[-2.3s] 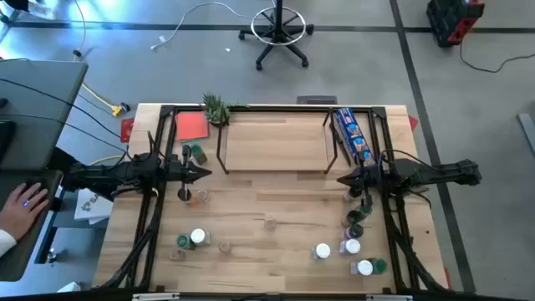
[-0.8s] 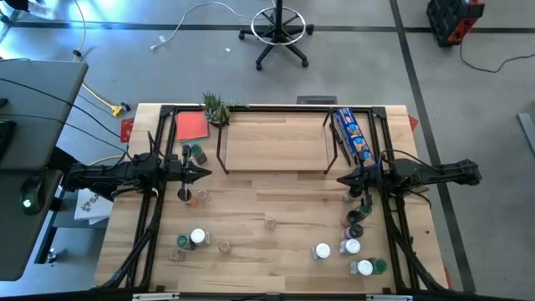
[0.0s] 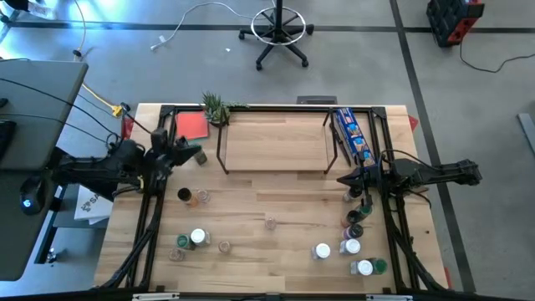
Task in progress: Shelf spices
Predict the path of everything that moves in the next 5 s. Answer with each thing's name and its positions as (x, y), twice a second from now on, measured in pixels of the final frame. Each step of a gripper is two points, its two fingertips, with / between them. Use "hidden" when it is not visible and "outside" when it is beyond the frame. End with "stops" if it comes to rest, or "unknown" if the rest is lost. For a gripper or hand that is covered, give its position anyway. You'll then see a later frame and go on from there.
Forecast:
robot's left gripper: (205, 147)/(205, 147) (243, 148)/(243, 148) (268, 185)/(268, 188) (276, 206)/(275, 220) (272, 214)/(268, 228) (274, 215)/(272, 229) (273, 217)/(273, 227) (273, 142)/(277, 150) (252, 119)/(256, 126) (252, 126)/(257, 133) (249, 125)/(255, 133)

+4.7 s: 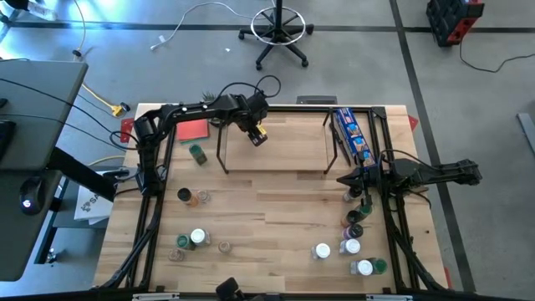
robot's left gripper: (251, 126)/(257, 133) (247, 124)/(253, 133) (244, 124)/(252, 134) (248, 113)/(256, 124) (243, 140)/(249, 155) (229, 210)/(229, 228) (237, 235)/(237, 253) (220, 250)/(220, 268) (224, 237)/(222, 253) (226, 236)/(222, 251) (228, 240)/(225, 254)

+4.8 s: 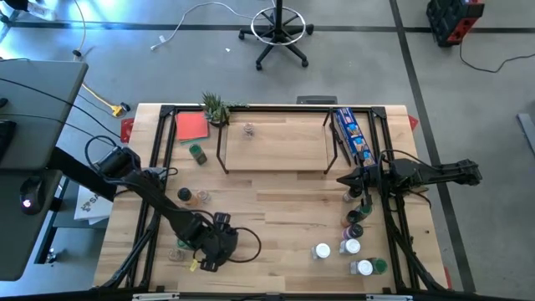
robot's left gripper: (229, 238)/(225, 253) (228, 242)/(226, 252) (256, 205)/(258, 215) (246, 145)/(254, 149) (243, 137)/(252, 142) (244, 138)/(253, 141) (247, 141)/(256, 145) (249, 144)/(257, 150) (247, 146)/(255, 152) (244, 139)/(254, 144) (243, 137)/(253, 142)

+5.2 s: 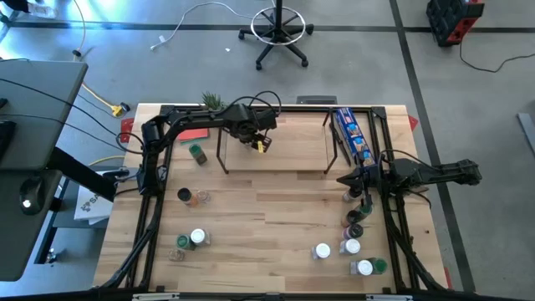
robot's left gripper: (242, 136)/(253, 142) (247, 130)/(257, 137) (257, 150)/(260, 157) (248, 155)/(249, 156) (248, 148)/(248, 148) (254, 142)/(254, 142) (256, 175)/(256, 175) (224, 212)/(226, 214) (201, 187)/(208, 201) (198, 184)/(205, 196) (197, 186)/(205, 198)

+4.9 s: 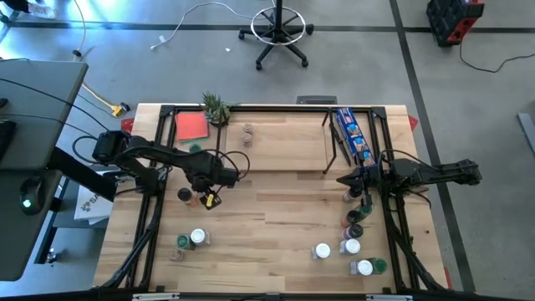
small clear spice jar: (203, 196) (203, 196) hidden hidden hidden hidden hidden hidden hidden (242, 147) (242, 147)
robot's left gripper: (196, 186)/(204, 198) (196, 188)/(204, 200) (195, 191)/(202, 204) (198, 195)/(203, 204) (224, 191)/(226, 200) (243, 157)/(248, 163) (240, 148)/(246, 155) (240, 148)/(246, 156) (238, 146)/(245, 155) (237, 138)/(246, 148) (254, 125)/(263, 134)

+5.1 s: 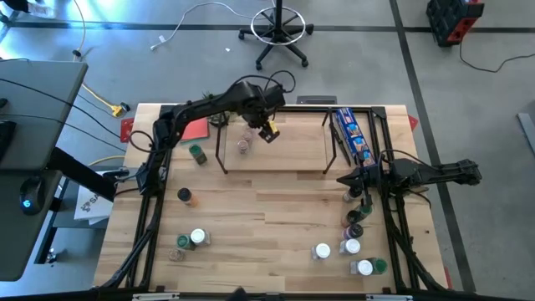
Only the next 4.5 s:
robot's left gripper: (256, 124)/(265, 133) (255, 124)/(260, 130) (251, 122)/(255, 127) (253, 123)/(257, 128) (251, 139)/(252, 142) (254, 131)/(255, 133) (269, 148)/(270, 151) (229, 232)/(230, 236) (174, 277)/(182, 283) (161, 261)/(177, 270)

